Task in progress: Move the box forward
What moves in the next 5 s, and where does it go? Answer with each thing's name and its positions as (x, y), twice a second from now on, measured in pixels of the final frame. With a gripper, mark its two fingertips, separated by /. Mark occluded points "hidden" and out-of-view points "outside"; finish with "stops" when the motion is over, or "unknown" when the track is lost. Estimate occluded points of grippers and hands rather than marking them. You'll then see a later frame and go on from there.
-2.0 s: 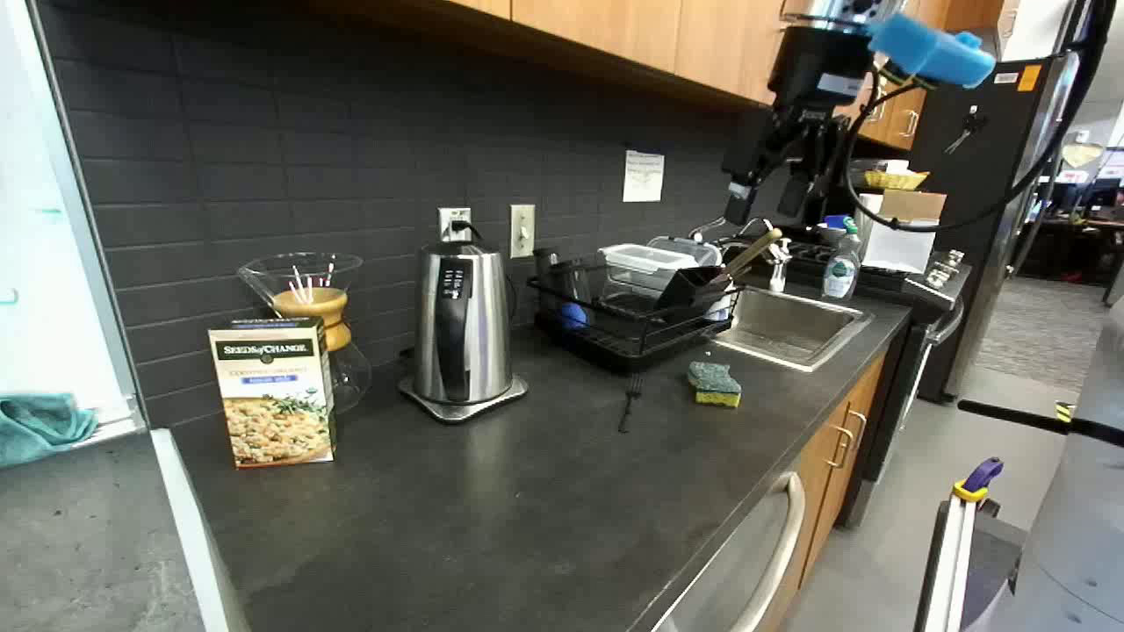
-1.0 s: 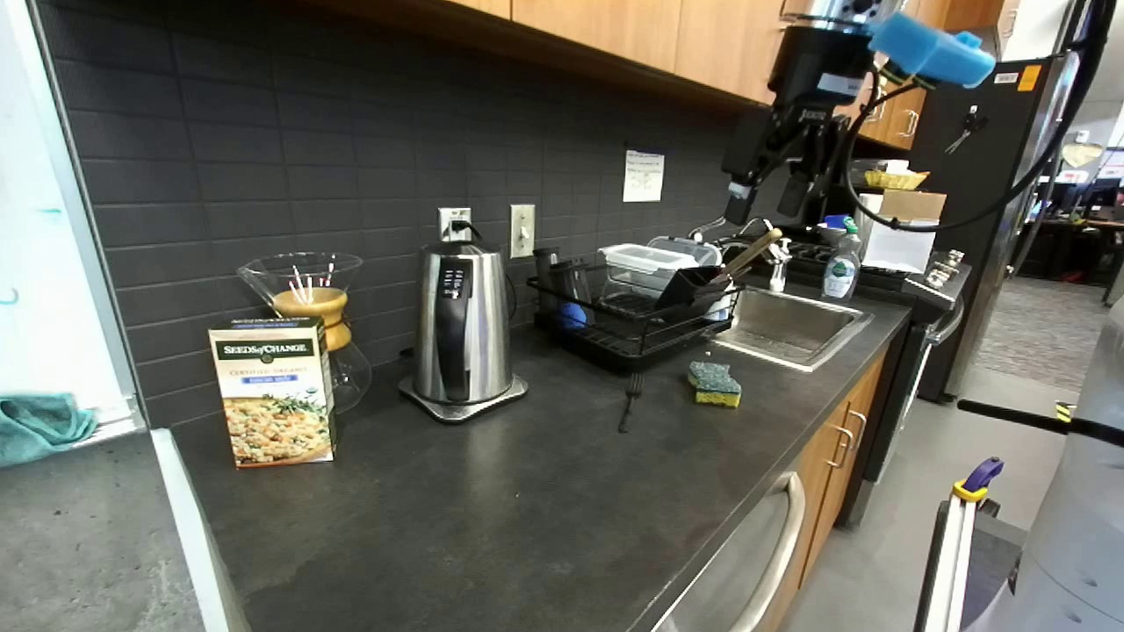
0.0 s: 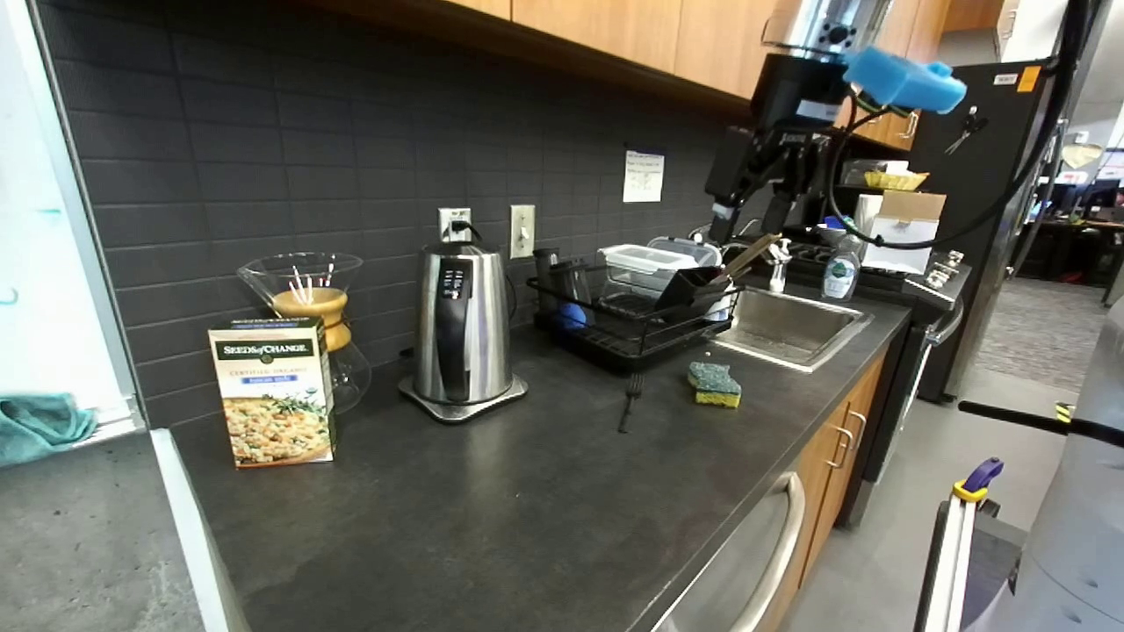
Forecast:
robot gripper: (717, 242)/(769, 233) (648, 287)/(695, 274) (571, 303)/(614, 284) (498, 295)/(539, 273) (437, 323)/(476, 293) (390, 338)/(428, 296) (368, 333)/(405, 291) (351, 329)/(386, 288) (337, 327)/(367, 288) (319, 330)/(346, 295) (303, 342)/(329, 306)

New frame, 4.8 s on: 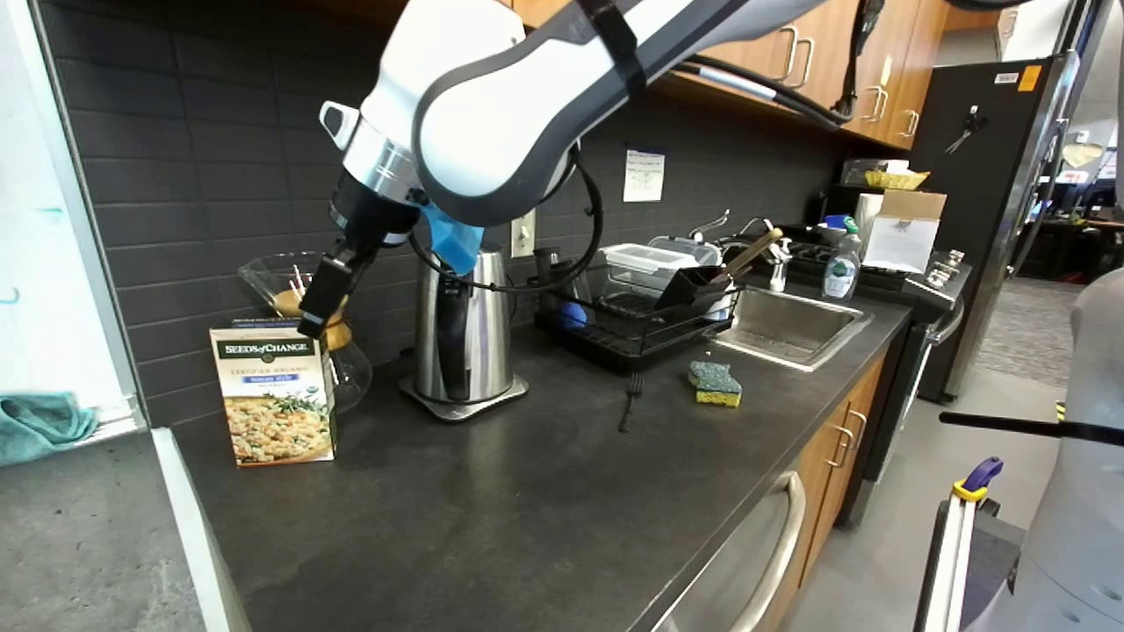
Seeds of Change rice box: (274, 393) (274, 393) (274, 393) (274, 393) (274, 393) (277, 391) (278, 390) (270, 390) (264, 385) (270, 381) (300, 378)
robot gripper: (307, 337)/(334, 302) (298, 349)/(322, 312) (300, 354)/(323, 316) (297, 358)/(319, 321) (294, 363)/(315, 326) (293, 361)/(303, 342) (293, 360)/(300, 346) (288, 358)/(295, 344) (283, 352)/(290, 338) (289, 348)/(296, 334) (317, 343)/(326, 329)

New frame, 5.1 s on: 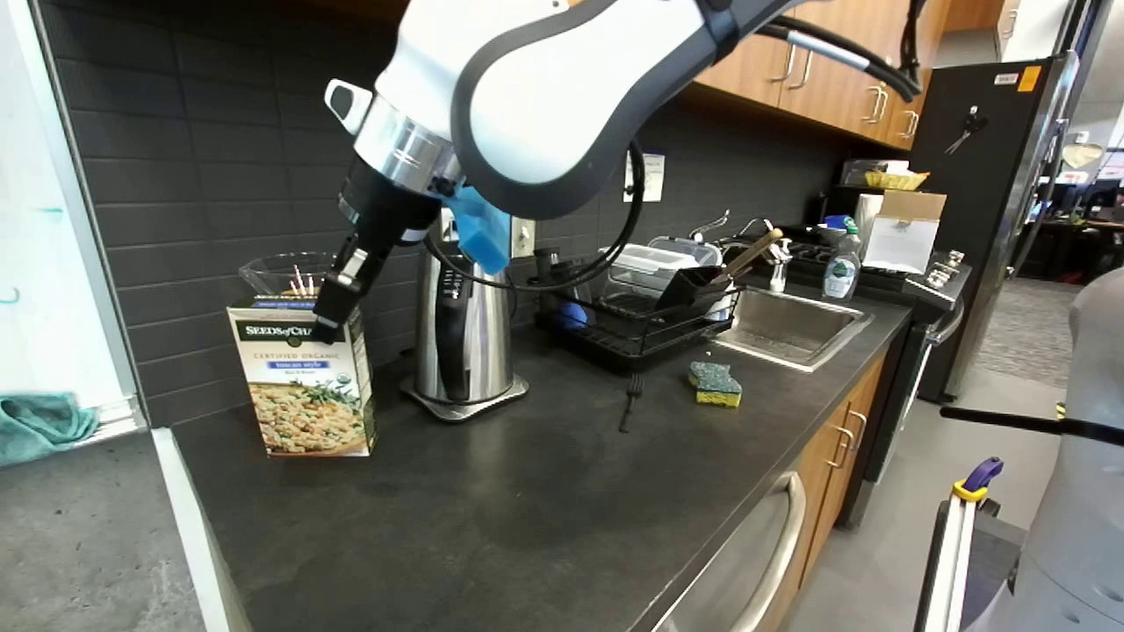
Seeds of Change rice box: (304, 377) (380, 375) (455, 373) (512, 374) (565, 377) (617, 378) (648, 366) (665, 360) (667, 361) (670, 361) (667, 373)
robot gripper: (321, 342)/(330, 328) (394, 339)/(401, 325) (466, 336)/(472, 322) (521, 336)/(521, 322) (572, 338)/(567, 324) (622, 338)/(611, 324) (654, 328)/(636, 319) (672, 324)/(650, 317) (674, 327)/(651, 320) (675, 329)/(651, 322) (671, 345)/(646, 338)

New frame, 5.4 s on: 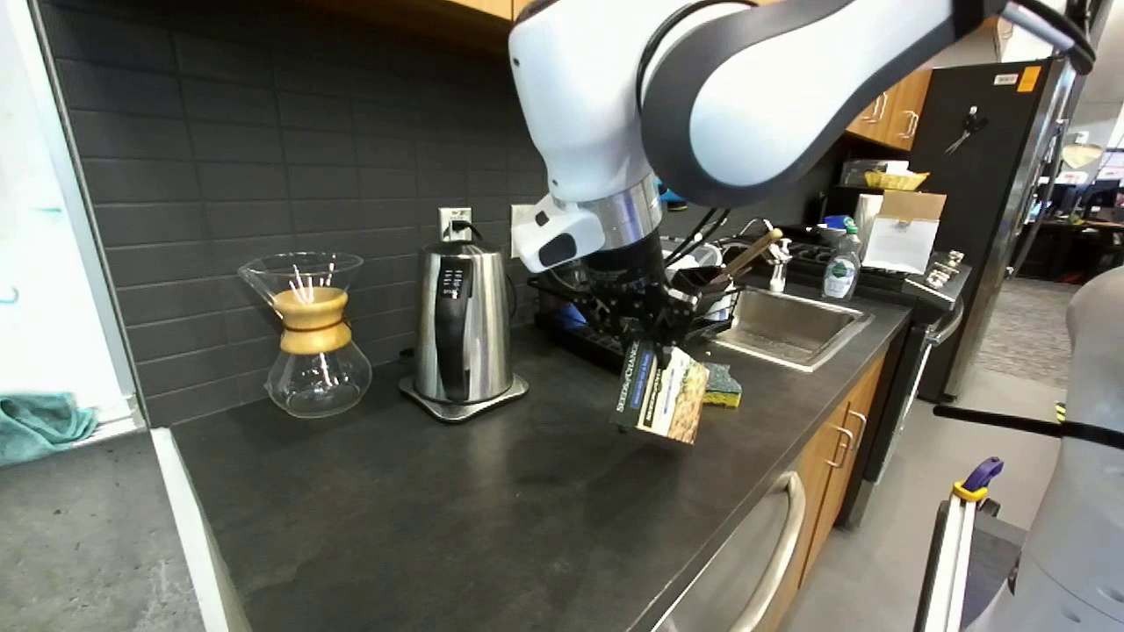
Seeds of Change rice box: (662, 390) (657, 404) (658, 407) (664, 412) (671, 420) (678, 426) (683, 431) (687, 433) stops
robot gripper: (664, 367)/(638, 360) (659, 382)/(632, 375) (659, 388)/(633, 380) (664, 398)/(637, 389) (671, 413)/(645, 403) (678, 425)/(652, 415) (685, 431)/(659, 421) (692, 435)/(661, 423) (700, 434)/(649, 414) (702, 426)/(636, 399) (683, 390)/(621, 360)

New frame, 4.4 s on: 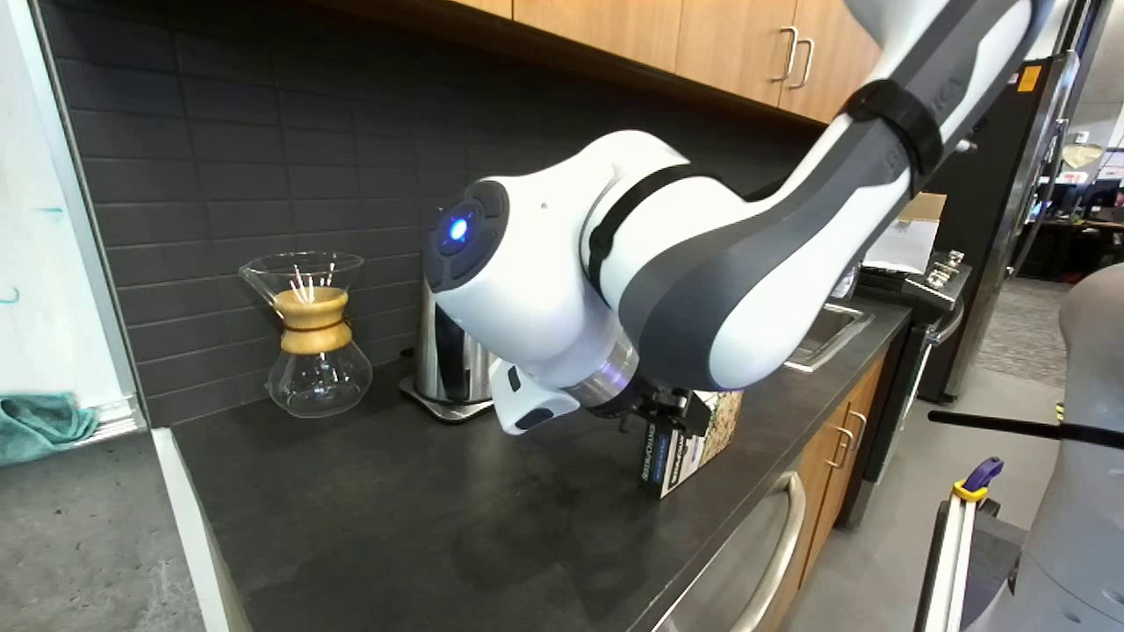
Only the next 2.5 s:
robot gripper: (706, 434)/(639, 407) (687, 398)/(624, 368) (667, 362)/(609, 328) (667, 327)/(624, 290) (676, 305)/(660, 267) (676, 297)/(671, 260)

